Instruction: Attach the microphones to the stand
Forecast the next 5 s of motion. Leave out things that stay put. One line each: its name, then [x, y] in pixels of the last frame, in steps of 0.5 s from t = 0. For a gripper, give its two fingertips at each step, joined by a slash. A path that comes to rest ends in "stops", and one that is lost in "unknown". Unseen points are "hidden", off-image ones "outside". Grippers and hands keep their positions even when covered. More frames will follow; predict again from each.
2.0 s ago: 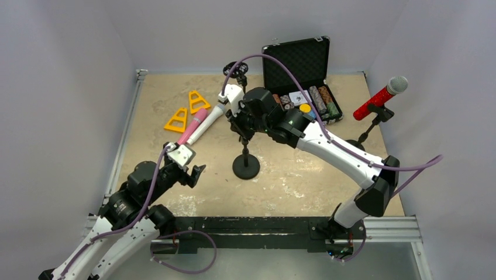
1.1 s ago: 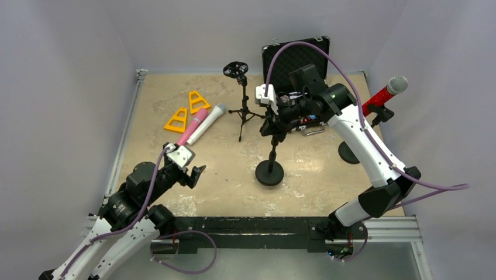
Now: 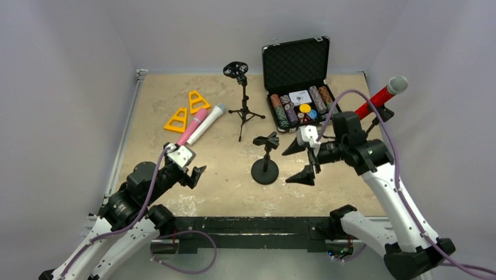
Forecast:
white microphone: [207, 124] [207, 124] [207, 124] [207, 124] [207, 124] [207, 124] [207, 124] [207, 124] [208, 125] [209, 134] [209, 152]
robot's left gripper: [189, 150]/[206, 165] [185, 149]/[205, 162] [185, 139]/[208, 150] [185, 133]/[208, 141] [186, 131]/[208, 140] [193, 130]/[206, 135] [196, 133]/[206, 136] [193, 132]/[203, 136] [194, 136]/[203, 139] [196, 144]/[202, 145] [197, 167]/[205, 168]
robot's right gripper: [286, 179]/[283, 154] [288, 186]/[289, 160] [289, 182]/[291, 156] stops

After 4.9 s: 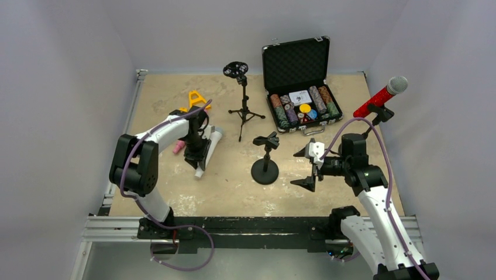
white microphone: [209, 152] [210, 152] [211, 152] [211, 158] [217, 166] [217, 165] [216, 160] [221, 150] [228, 137] [239, 133] [245, 132]
robot's left gripper: [198, 168]/[204, 169] [201, 157]/[210, 159] [199, 170]/[209, 172] [203, 176]/[210, 176] [207, 184]/[217, 185] [207, 183]/[216, 183] [209, 176]/[217, 176] [212, 167]/[219, 168] [219, 161]/[225, 164] [233, 146]/[237, 153] [235, 147]/[239, 155]
robot's right gripper: [291, 181]/[294, 155] [291, 181]/[295, 155] [292, 181]/[295, 155] [292, 180]/[296, 154] [292, 180]/[296, 154] [293, 181]/[296, 155] [293, 181]/[297, 155] [295, 179]/[298, 153] [297, 162]/[299, 133] [281, 150]/[279, 123] [271, 151]/[268, 130]

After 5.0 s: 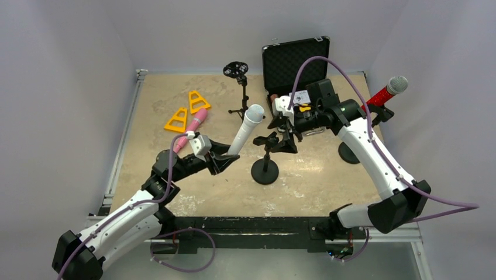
white microphone: [245, 132] [251, 133] [253, 135] [256, 139] stops
robot's left gripper: [235, 147]/[239, 155] [241, 146]/[244, 154] [250, 150]/[253, 157] [248, 153]/[251, 161] [245, 148]/[250, 160] [229, 142]/[240, 164] [194, 137]/[214, 155] [186, 147]/[206, 164] stops
robot's right gripper: [271, 151]/[268, 128] [270, 147]/[269, 142] [268, 150]/[267, 142] [268, 152]/[266, 143] [273, 159]/[269, 140] [279, 168]/[275, 147] [283, 180]/[281, 157] [285, 178]/[283, 155] [285, 177]/[284, 154] [285, 179]/[284, 155] [286, 182]/[283, 159]

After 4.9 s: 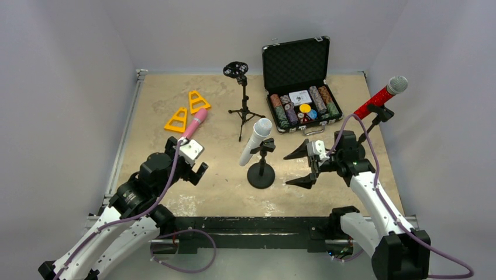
black round-base microphone stand: [262, 164] [262, 164] [262, 164] [262, 164] [262, 164] [262, 164] [262, 164] [262, 164] [262, 164] [284, 162] [298, 150]
white microphone: [256, 141] [256, 141] [256, 141] [256, 141] [256, 141] [256, 141] [256, 141] [256, 141] [255, 141] [283, 133] [299, 116]
robot's right gripper: [286, 182]/[283, 159] [286, 183]/[283, 160] [286, 185]/[282, 162] [286, 185]/[282, 162] [286, 184]/[283, 161] [287, 182]/[283, 161] [278, 174]/[276, 153] [264, 162]/[261, 145] [261, 156]/[259, 146] [287, 154]/[288, 145] [304, 126]/[309, 119]

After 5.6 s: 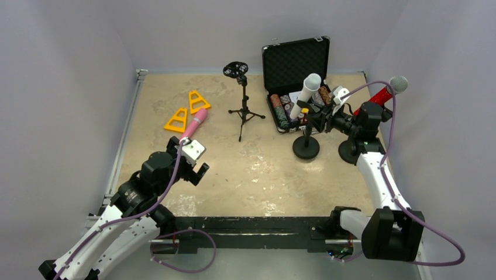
white microphone: [305, 96] [312, 102] stops
robot's left gripper: [187, 147]/[206, 164] [187, 147]/[206, 164] [186, 147]/[206, 164] [187, 147]/[206, 165] [187, 147]/[206, 165] [187, 147]/[207, 165] [188, 148]/[207, 165] [190, 148]/[211, 163] [203, 145]/[222, 153] stops
robot's right gripper: [307, 115]/[313, 109] [307, 123]/[320, 110] [315, 131]/[333, 118] [319, 153]/[337, 138] [297, 184]/[300, 161] [282, 186]/[281, 162] [275, 172]/[277, 148] [280, 173]/[282, 150] stops

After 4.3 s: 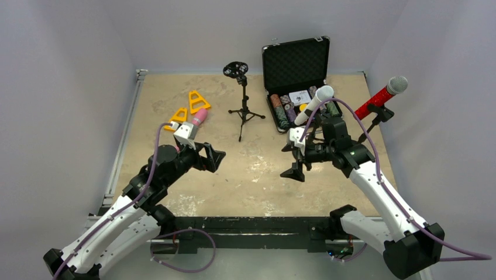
black tripod stand with ring mount: [244, 101] [244, 101] [244, 101] [244, 101] [244, 101] [244, 101] [244, 101] [244, 101] [244, 101] [236, 108] [241, 126]
robot's left gripper: [204, 145]/[224, 152] [205, 145]/[225, 152] [208, 146]/[227, 155] [216, 145]/[234, 155] [220, 139]/[238, 151] [222, 132]/[240, 143] [231, 99]/[247, 107] [239, 89]/[251, 97] [244, 88]/[249, 92] [240, 97]/[242, 98] [246, 127]/[248, 128]

